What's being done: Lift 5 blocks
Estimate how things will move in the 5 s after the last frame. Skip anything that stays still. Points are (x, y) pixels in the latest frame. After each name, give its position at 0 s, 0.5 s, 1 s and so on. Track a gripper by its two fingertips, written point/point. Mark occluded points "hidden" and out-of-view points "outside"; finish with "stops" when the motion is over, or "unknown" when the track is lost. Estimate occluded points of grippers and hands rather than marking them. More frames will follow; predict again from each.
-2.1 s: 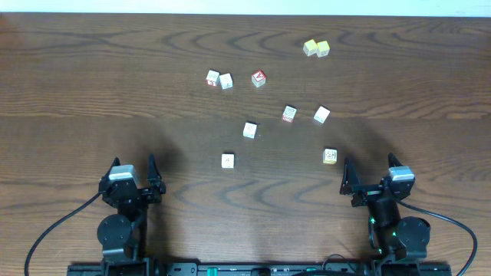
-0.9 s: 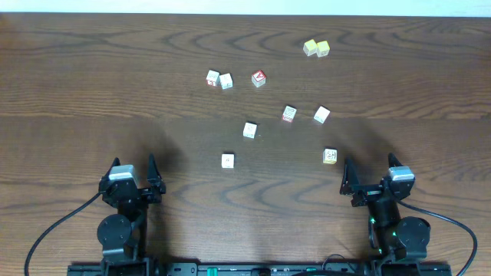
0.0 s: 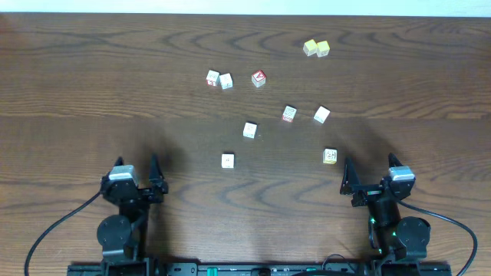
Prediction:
robot's left gripper: (122, 158)/(153, 155) (168, 152)/(191, 171) (160, 154)/(187, 159) (189, 154)/(214, 153) (200, 158)/(229, 156) (220, 138)/(245, 136) (236, 120)/(262, 120) (237, 122)/(260, 124) (242, 130)/(261, 133) (249, 132)/(257, 133) (248, 156)/(257, 156)
robot's right gripper: (347, 158)/(388, 155) (332, 166)/(360, 151) (332, 183)/(358, 153) (315, 150)/(335, 130) (297, 156)/(313, 150) (313, 143)/(348, 147) (314, 140)/(350, 144) (312, 140)/(347, 144) stops

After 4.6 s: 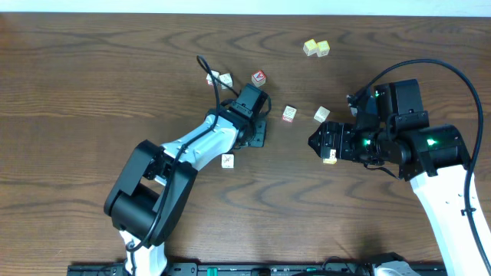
white block with red side: (289, 114) (289, 114) (289, 114) (289, 114) (289, 114) (289, 114) (289, 114) (289, 114) (289, 114) (291, 120) (293, 127)
robot's left gripper: (248, 135)/(256, 136) (249, 158)/(258, 158) (244, 162)/(253, 162) (243, 160)/(256, 159) (202, 127)/(225, 121) (142, 142)/(172, 125) stops
robot's right gripper: (310, 141)/(345, 147) (310, 141)/(345, 147) (310, 143)/(346, 149) (310, 143)/(346, 149) (310, 144)/(345, 149) (289, 107)/(325, 113) (281, 108)/(308, 117) (281, 110)/(299, 117) (285, 110)/(301, 116) (285, 113)/(295, 116) (289, 126)/(297, 127)

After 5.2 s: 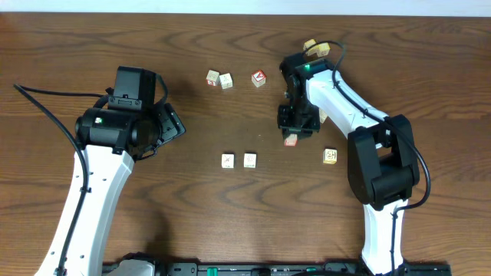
white block with red side: (292, 138) (280, 151) (271, 161) (270, 161) stops
robot's right gripper: (286, 140)/(295, 140) (268, 158)/(277, 157) (266, 161)/(276, 160) (264, 164)/(274, 163) (260, 163)/(272, 162) (266, 162)/(277, 161) (264, 162)/(275, 162) (263, 162)/(274, 162) (262, 162)/(273, 162) stops

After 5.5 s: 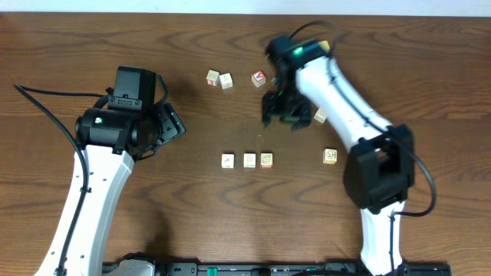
white letter block: (321, 115) (321, 115) (321, 115) (321, 115) (315, 124) (294, 147) hidden hidden (287, 153) (288, 153) (286, 157)
robot's right gripper: (270, 122)/(294, 125) (308, 108)/(334, 118) (312, 111)/(333, 122) (314, 112)/(327, 118) (308, 126)/(318, 129) (284, 155)/(295, 155) (281, 168)/(292, 168) (281, 171)/(293, 171) (282, 157)/(296, 156) (283, 155)/(293, 154) (280, 162)/(291, 162)

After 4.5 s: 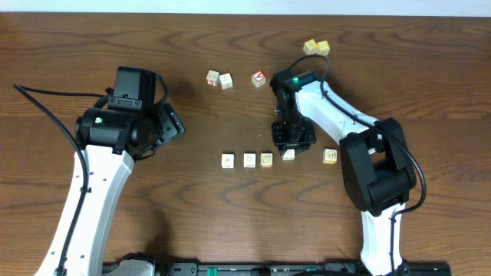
robot's right gripper: (283, 155)/(293, 154) (280, 162)/(291, 162) (279, 166)/(289, 166) (279, 166)/(289, 166) (277, 166)/(289, 167) (277, 165)/(293, 166) (304, 136)/(320, 139) (323, 132)/(363, 140) (320, 151)/(343, 156) (322, 162)/(335, 164) (322, 159)/(333, 159)

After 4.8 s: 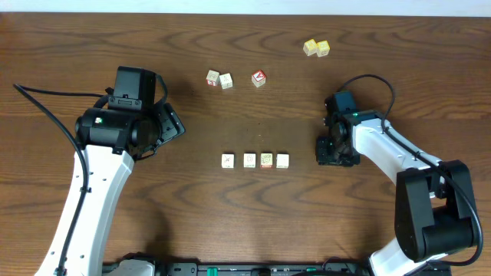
robot's right gripper: (321, 160)/(334, 160) (321, 163)/(330, 163) (303, 171)/(312, 172) (300, 165)/(308, 166) (295, 165)/(304, 166) stops

